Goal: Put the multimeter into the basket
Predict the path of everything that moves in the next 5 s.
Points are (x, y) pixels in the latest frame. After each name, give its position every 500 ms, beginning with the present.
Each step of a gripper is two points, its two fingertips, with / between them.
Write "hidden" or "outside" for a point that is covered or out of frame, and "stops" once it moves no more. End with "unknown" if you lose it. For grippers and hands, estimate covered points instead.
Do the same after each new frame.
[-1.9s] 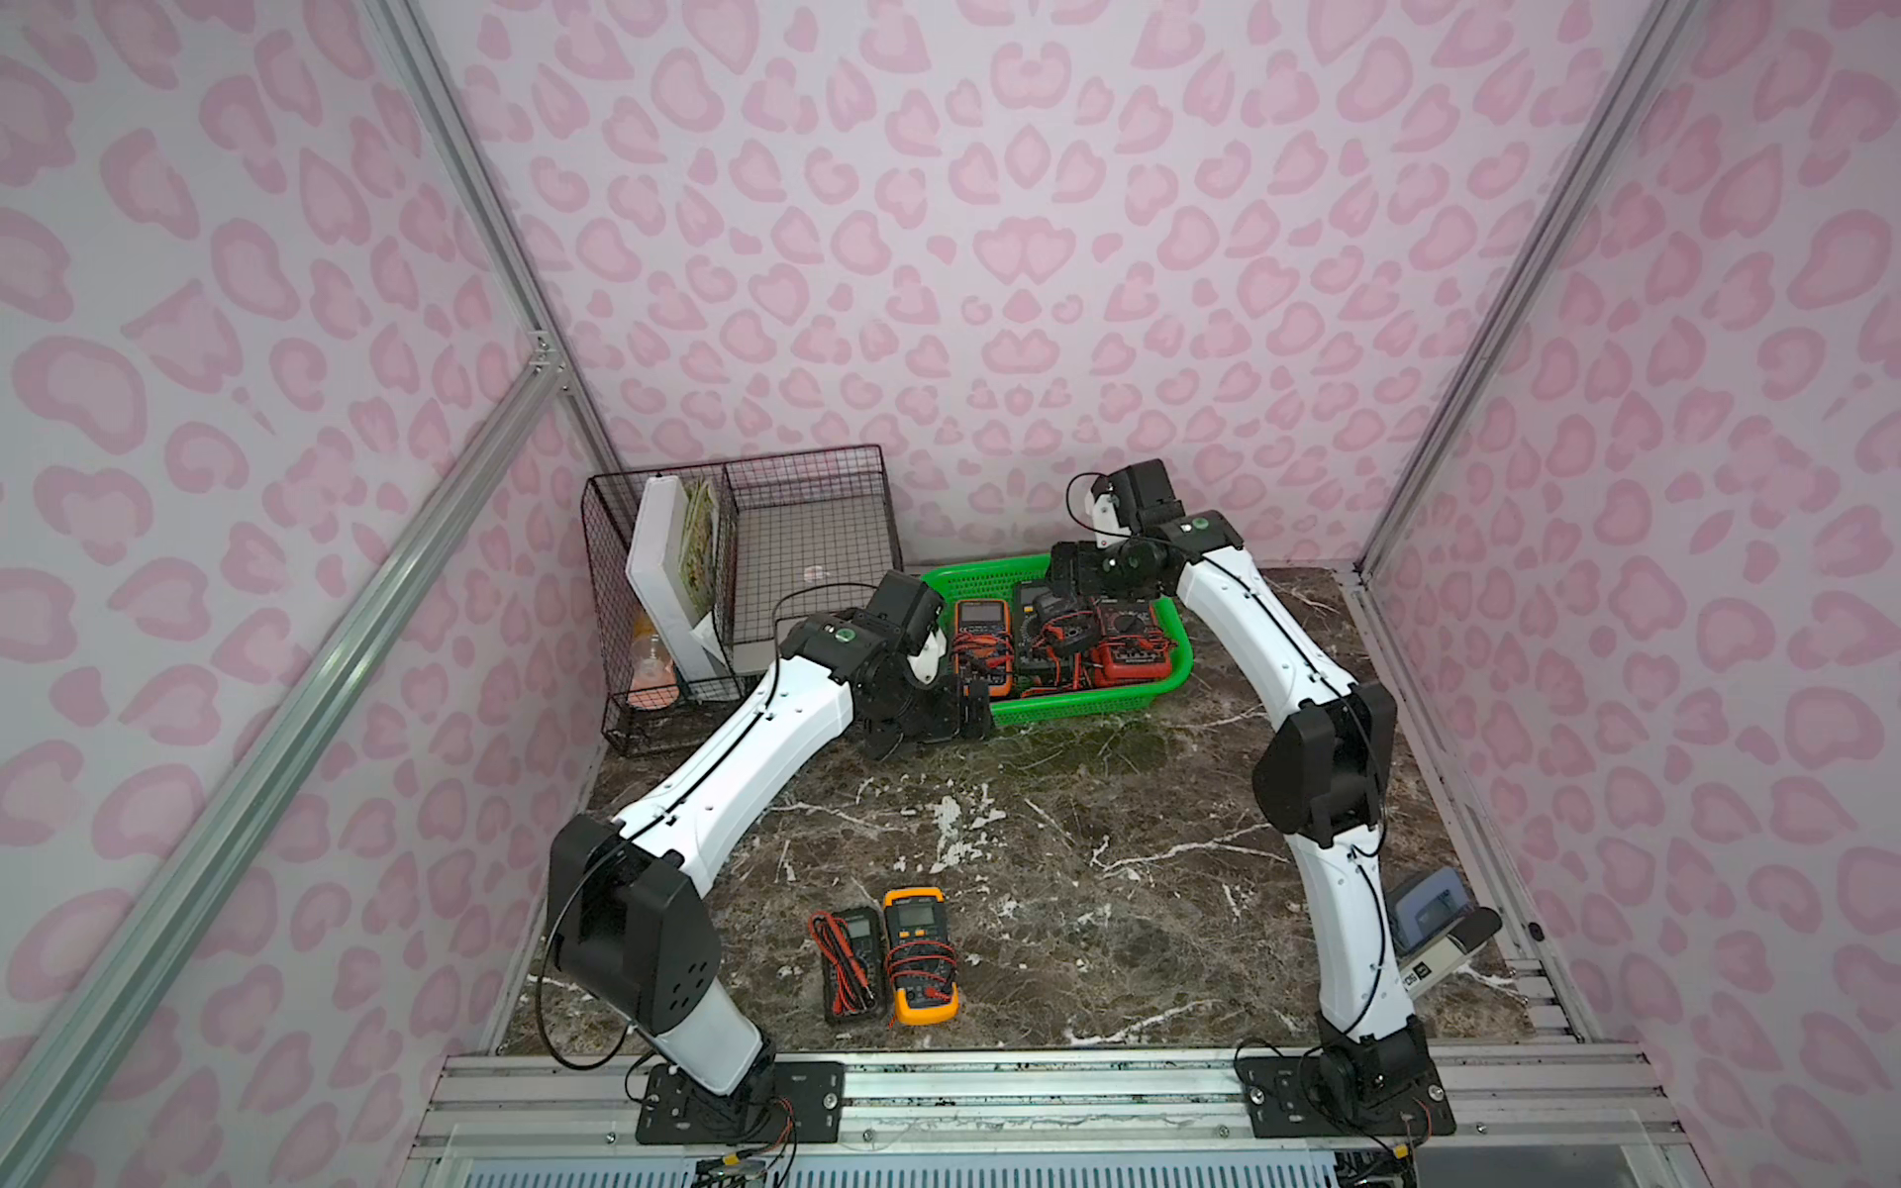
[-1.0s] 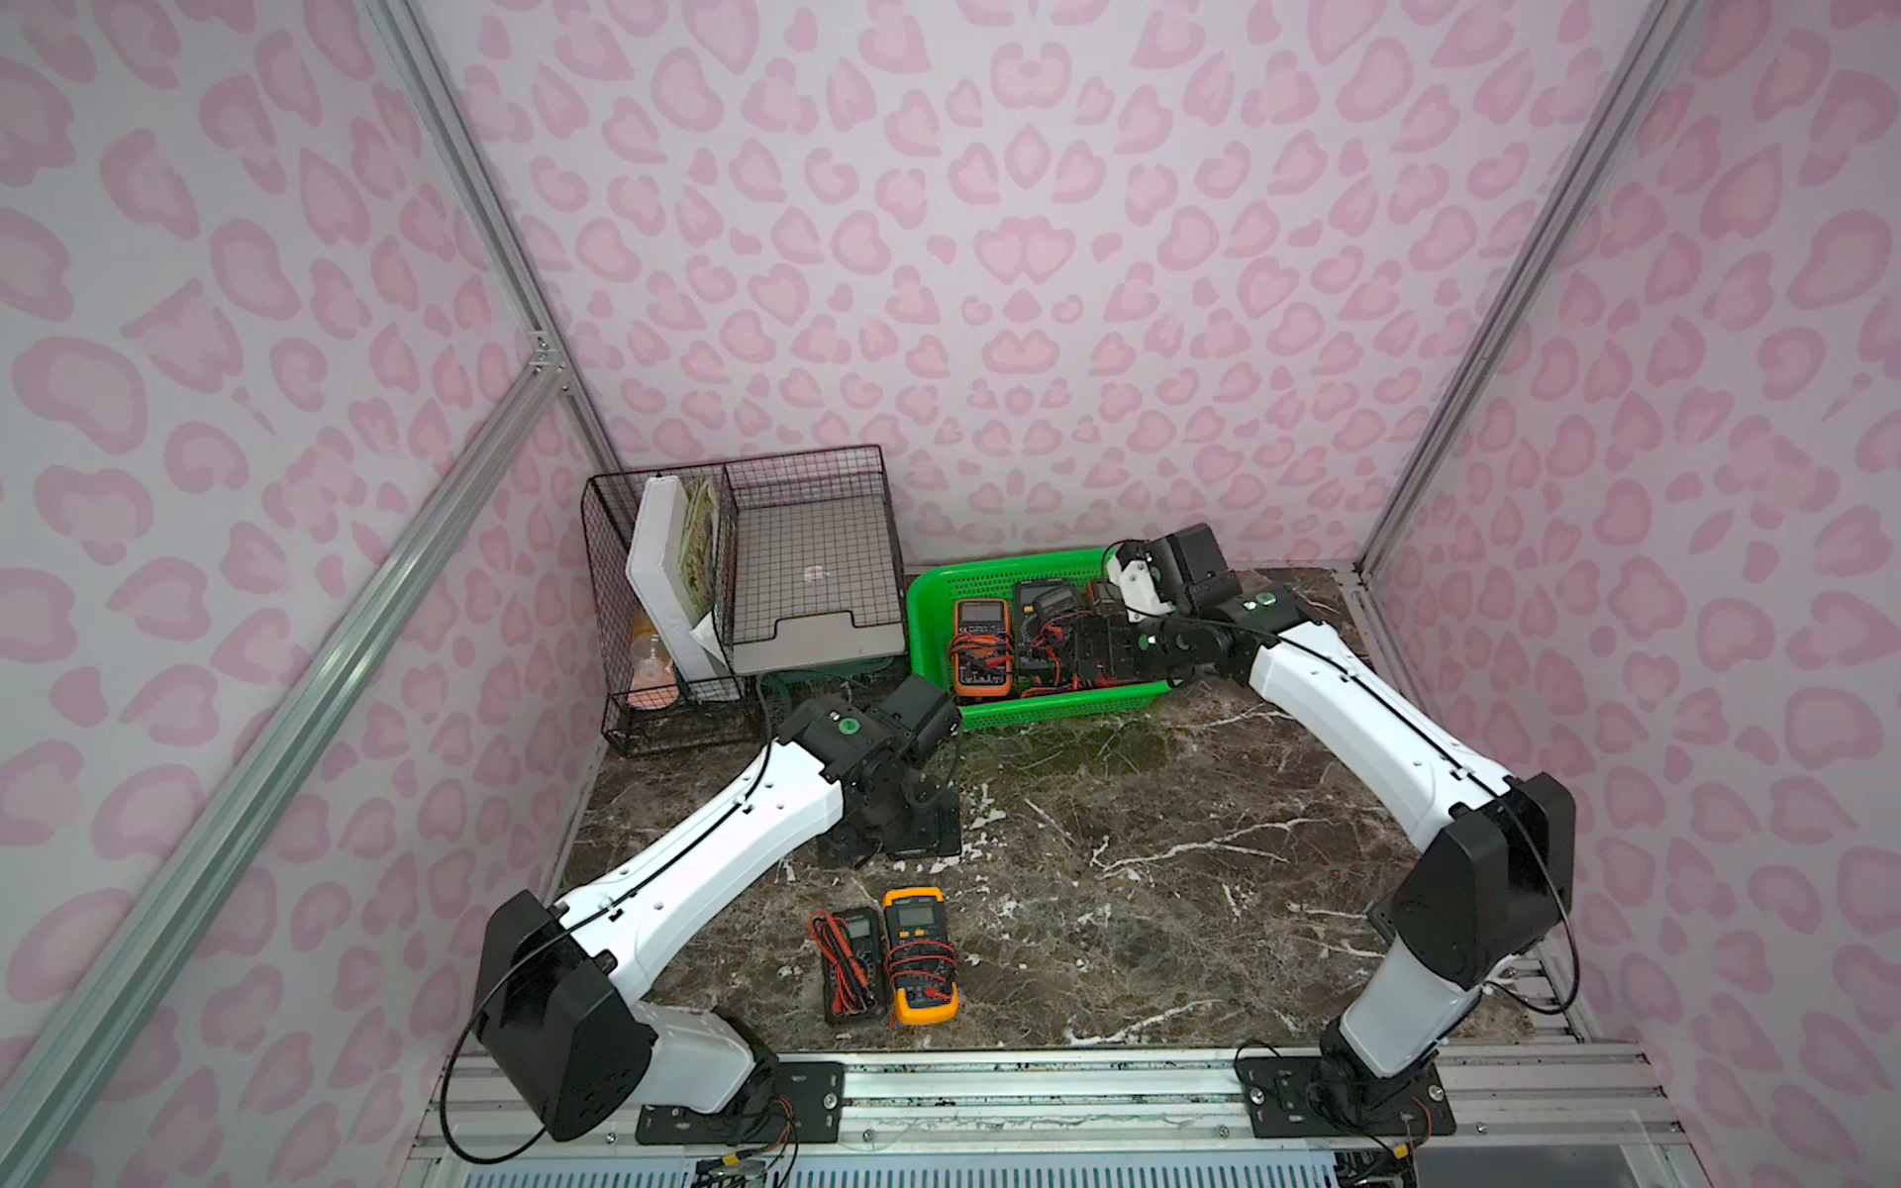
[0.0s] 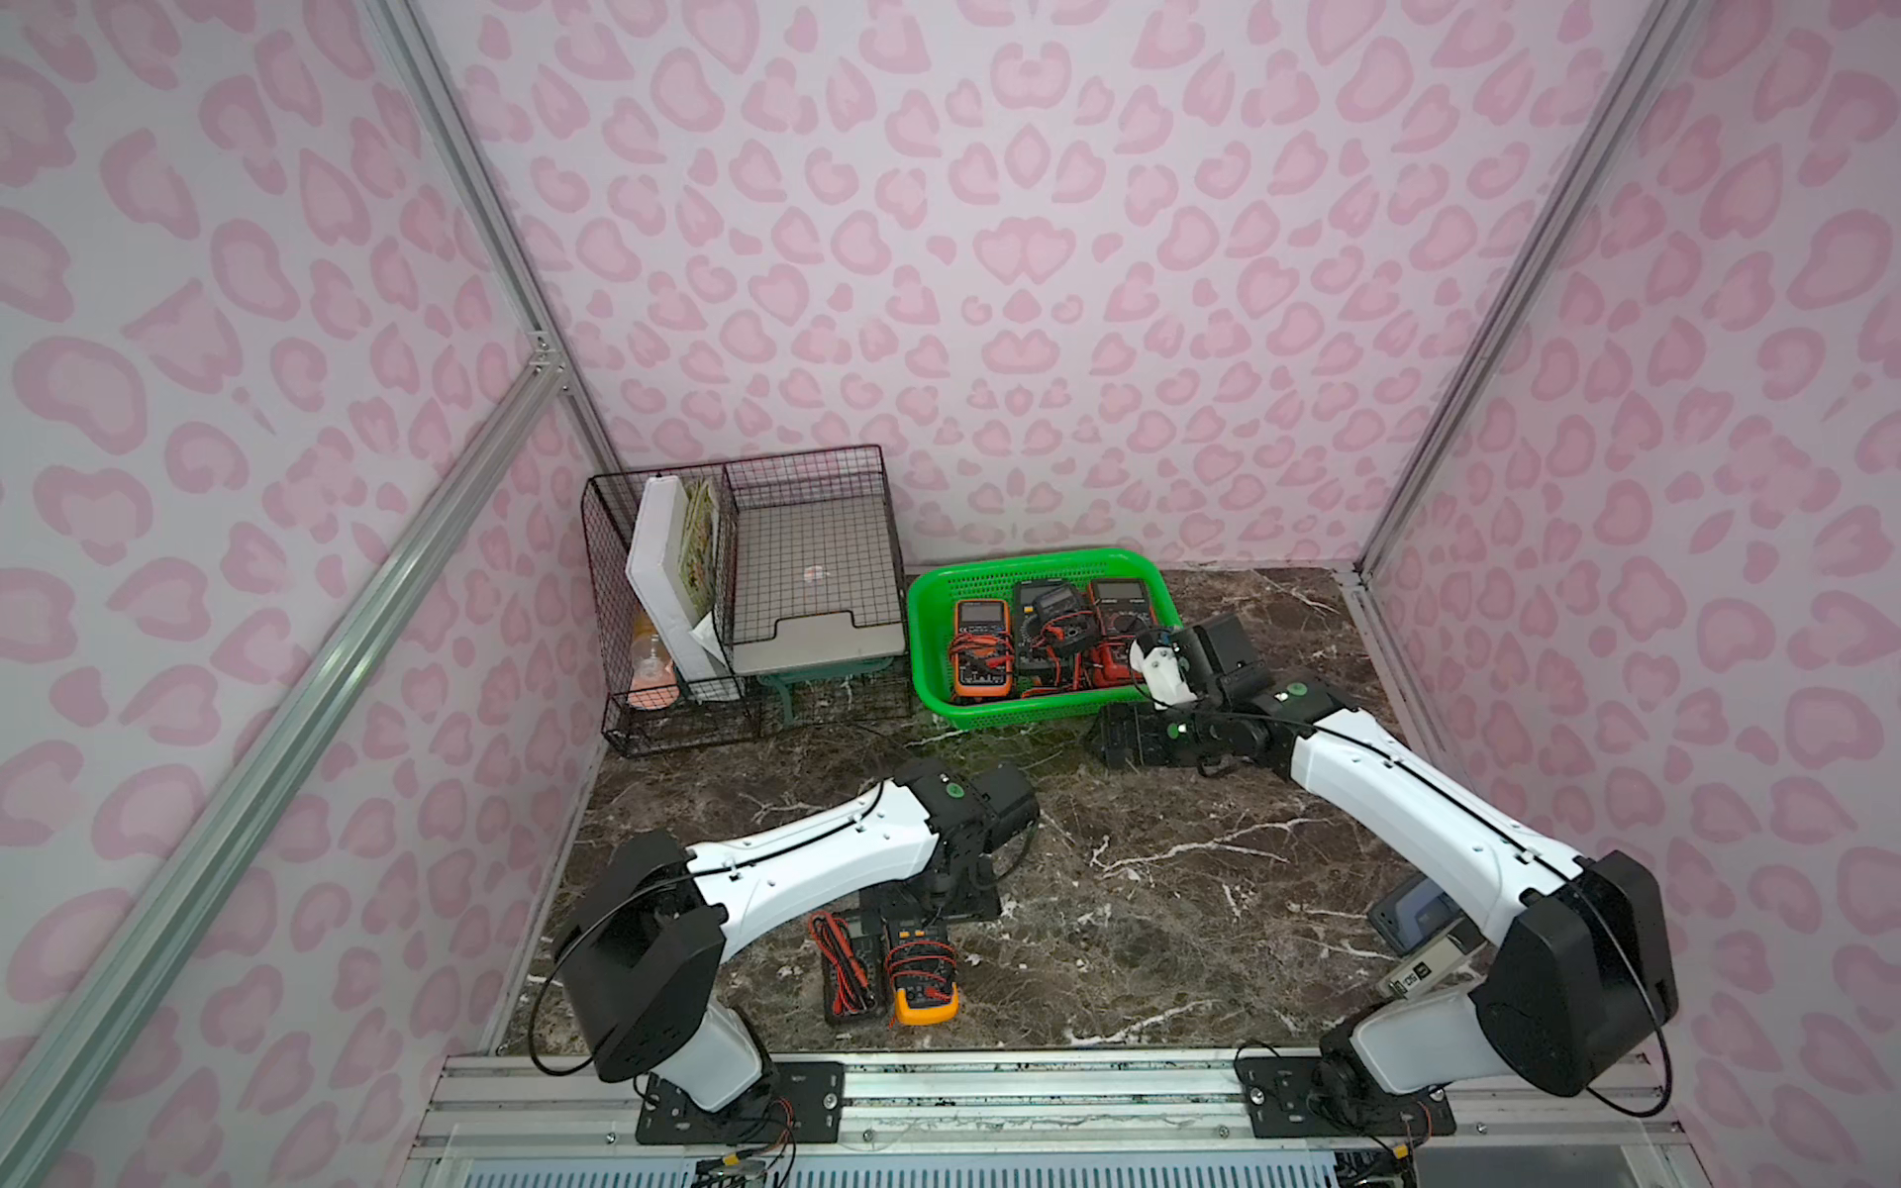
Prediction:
yellow multimeter: (921, 956) (923, 954) (942, 939) (967, 868) (970, 772) (990, 680) (998, 648) (988, 646) (973, 637) stops
robot's left gripper: (882, 924)/(965, 914) (883, 938)/(961, 931) (909, 934)/(959, 930) (937, 850)/(997, 846) (942, 744)/(1000, 740) (965, 652)/(1020, 650) (984, 618)/(1035, 616) (967, 616)/(1015, 611) (948, 619)/(1016, 613) (946, 609)/(1018, 602) (890, 725)/(971, 714)
robot's right gripper: (1085, 745)/(1150, 744) (1094, 749)/(1159, 749) (1107, 737)/(1173, 740) (1123, 724)/(1190, 733) (1127, 706)/(1194, 721) (1119, 699)/(1183, 715) (1111, 705)/(1175, 718) (1094, 722)/(1160, 726) (1090, 730)/(1157, 734) (1099, 730)/(1167, 732) (1110, 746)/(1179, 746)

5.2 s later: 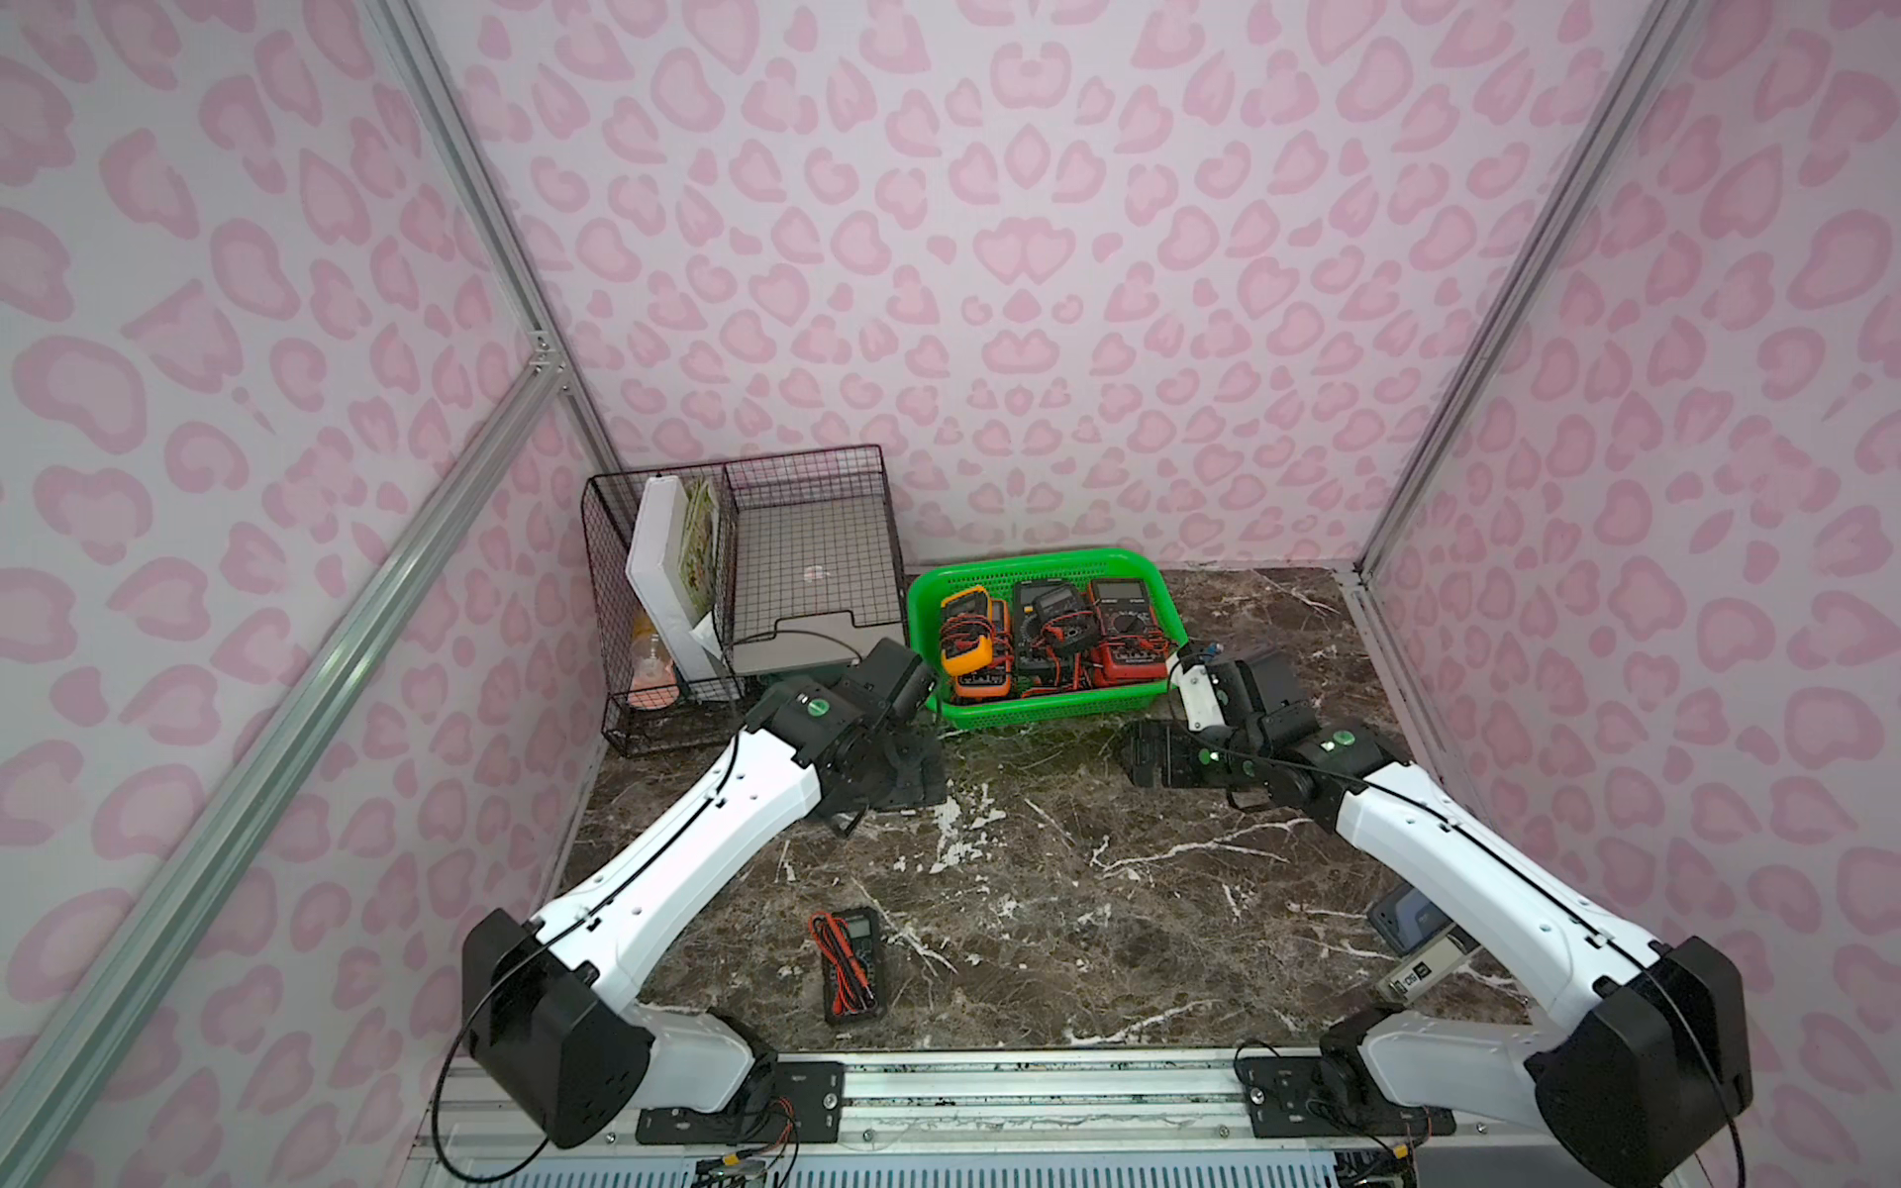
black multimeter with red leads: (852, 962) (852, 962) (852, 962) (853, 962) (863, 958) (920, 845) (962, 740) (1003, 661) (1022, 631) stops
robot's left gripper: (844, 803)/(929, 789) (787, 919)/(874, 891) (788, 977)/(873, 948) (814, 982)/(894, 955) (836, 972)/(889, 956) (899, 843)/(954, 835) (940, 737)/(994, 733) (984, 648)/(1035, 644) (1001, 602)/(1048, 594) (1003, 612)/(1047, 601) (989, 615)/(1054, 600)
robot's right gripper: (1113, 753)/(1182, 754) (1119, 758)/(1188, 760) (1119, 753)/(1188, 756) (1117, 751)/(1185, 753) (1112, 741)/(1180, 743) (1100, 713)/(1168, 719) (1113, 676)/(1180, 690) (1133, 662)/(1198, 682) (1144, 667)/(1209, 686) stops

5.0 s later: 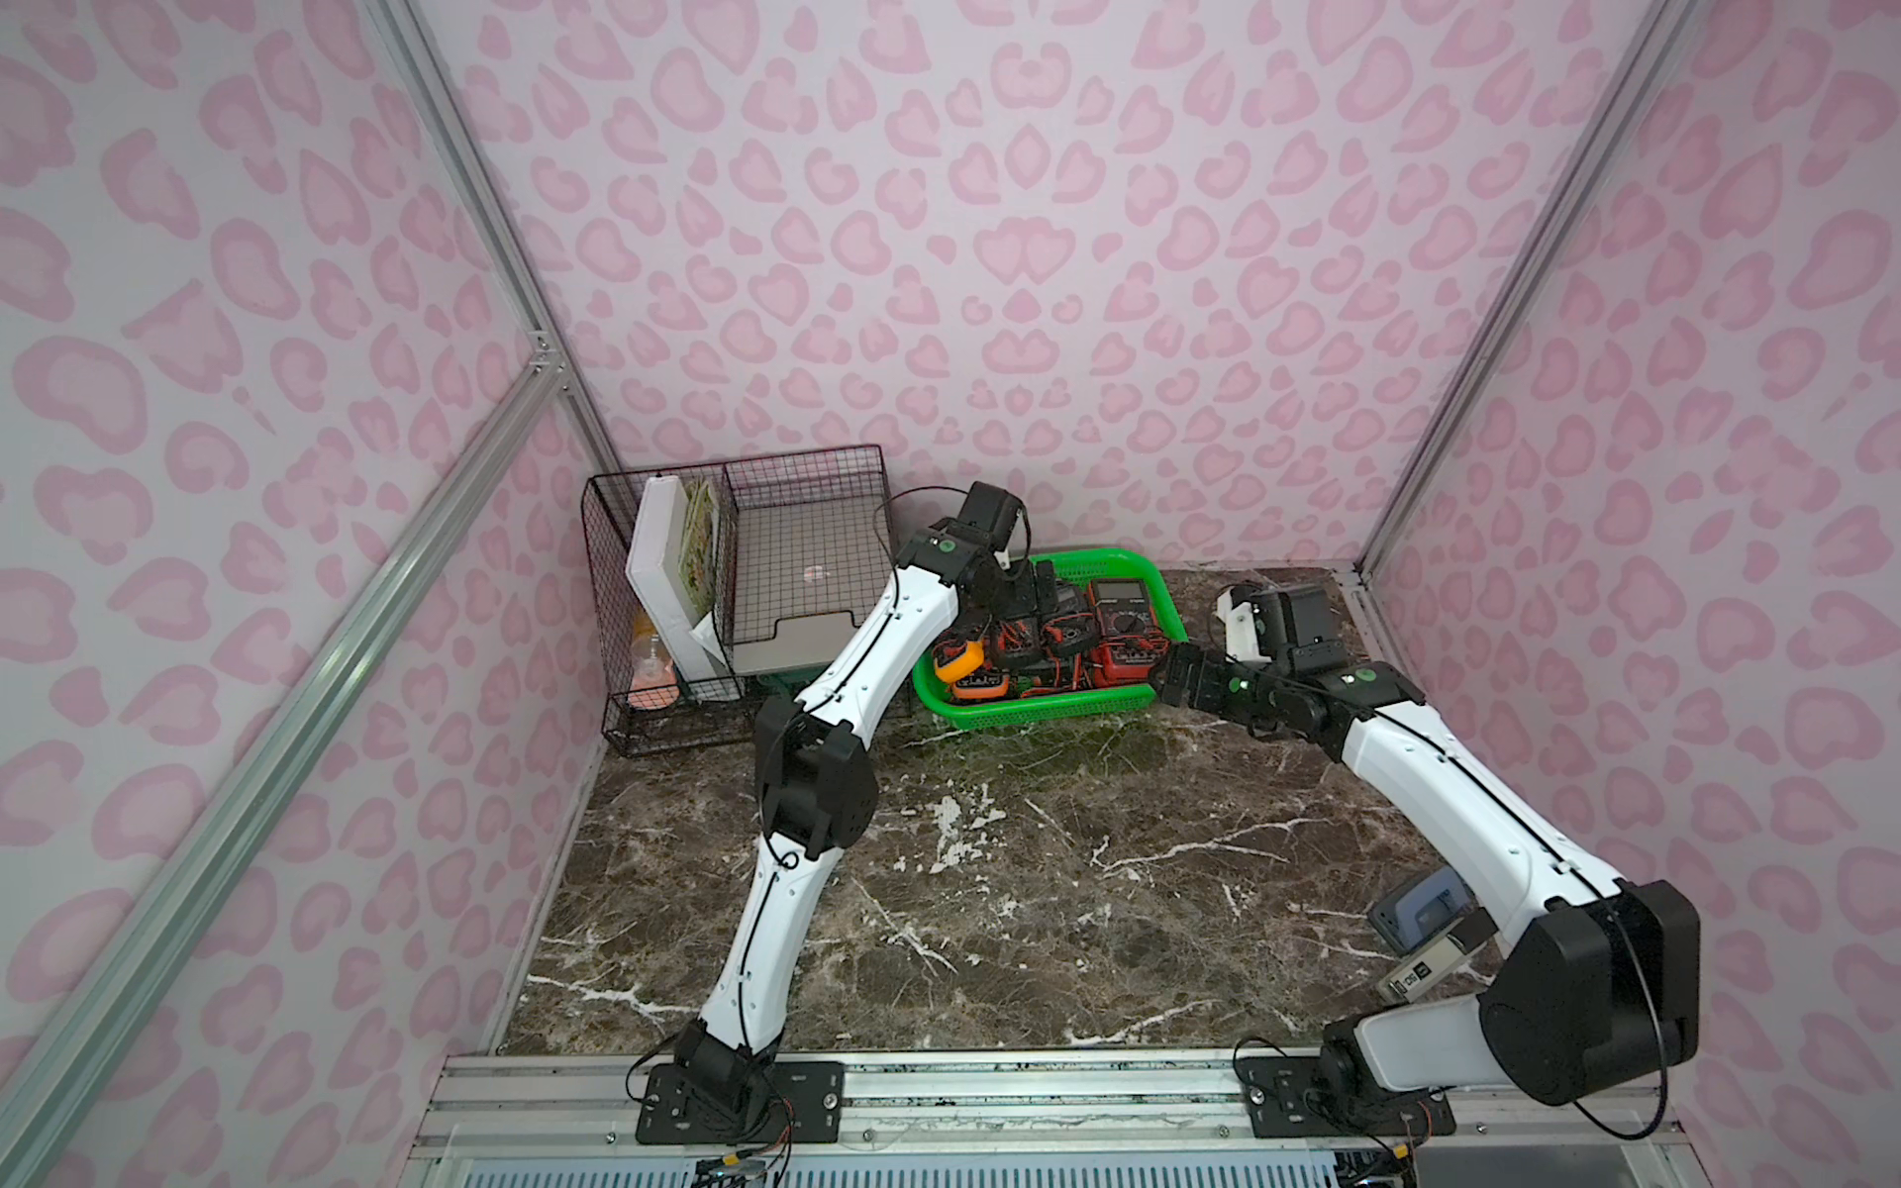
robot's left gripper: (989, 615)/(1054, 600) (999, 582)/(1066, 566) (937, 593)/(1016, 598) (782, 676)/(867, 686) (713, 743)/(791, 733) (729, 747)/(801, 738) stops
robot's right gripper: (1150, 675)/(1215, 694) (1153, 667)/(1218, 687) (1213, 639)/(1285, 661) (1314, 680)/(1392, 709) (1294, 722)/(1371, 743) (1269, 724)/(1348, 733) stops

